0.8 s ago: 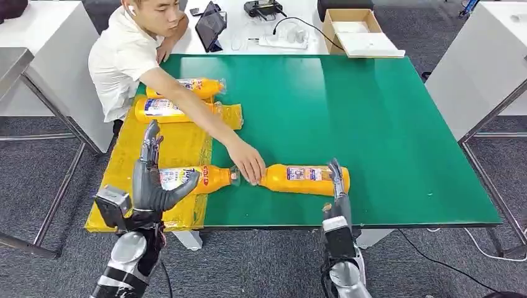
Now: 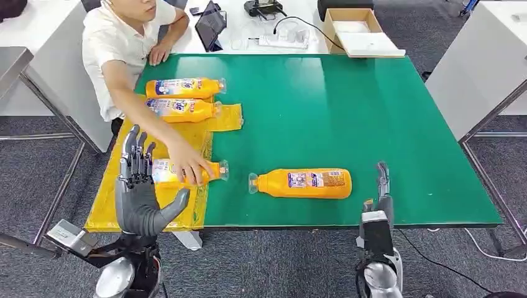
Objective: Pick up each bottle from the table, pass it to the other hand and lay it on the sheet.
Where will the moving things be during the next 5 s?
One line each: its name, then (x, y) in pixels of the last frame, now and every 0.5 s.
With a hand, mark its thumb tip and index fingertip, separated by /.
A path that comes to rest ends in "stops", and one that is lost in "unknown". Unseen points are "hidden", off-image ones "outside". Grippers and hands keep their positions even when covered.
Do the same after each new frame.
orange detergent bottle: (302, 184) (302, 184) (302, 184) (302, 183) (300, 181) (300, 177) (291, 180) (262, 190) (232, 200) (202, 209) (193, 216)
orange detergent bottle: (178, 171) (174, 144) (172, 126) stops
left robot hand: (185, 191)/(136, 126) (193, 190)/(147, 123) (201, 189)/(159, 121) (209, 187)/(170, 118) (215, 186)/(179, 116) (222, 183)/(189, 113) (217, 184)/(184, 120) (214, 202)/(188, 137) (212, 220)/(193, 155) (209, 239)/(198, 172) (209, 242)/(203, 182)
right robot hand: (367, 203)/(381, 164) (347, 207)/(354, 164) (331, 207)/(331, 163) (324, 201)/(323, 160) (323, 196)/(326, 160) (323, 191)/(328, 164) (318, 200)/(322, 170) (291, 213)/(297, 176) (264, 226)/(271, 182) (237, 239)/(246, 188) (230, 247)/(237, 192)
human hand on the left: (212, 171)/(201, 184) (202, 130)/(205, 148) (196, 103)/(207, 124) (179, 85)/(187, 102) (156, 64)/(159, 75) (161, 68)/(165, 78) stops

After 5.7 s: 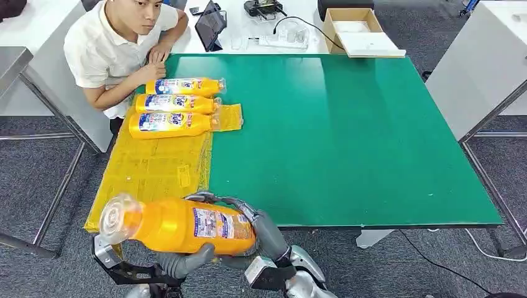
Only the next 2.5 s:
orange detergent bottle: (181, 226) (184, 233) (200, 221) (190, 213) (183, 206) (183, 198)
left robot hand: (210, 247)/(210, 195) (212, 257)/(217, 209) (206, 242)/(203, 198) (196, 234)/(194, 191) (188, 226)/(188, 184) (184, 216)/(190, 177)
right robot hand: (221, 259)/(223, 199) (216, 272)/(221, 202) (284, 261)/(296, 184) (316, 247)/(325, 177) (341, 235)/(348, 171) (339, 231)/(347, 168)

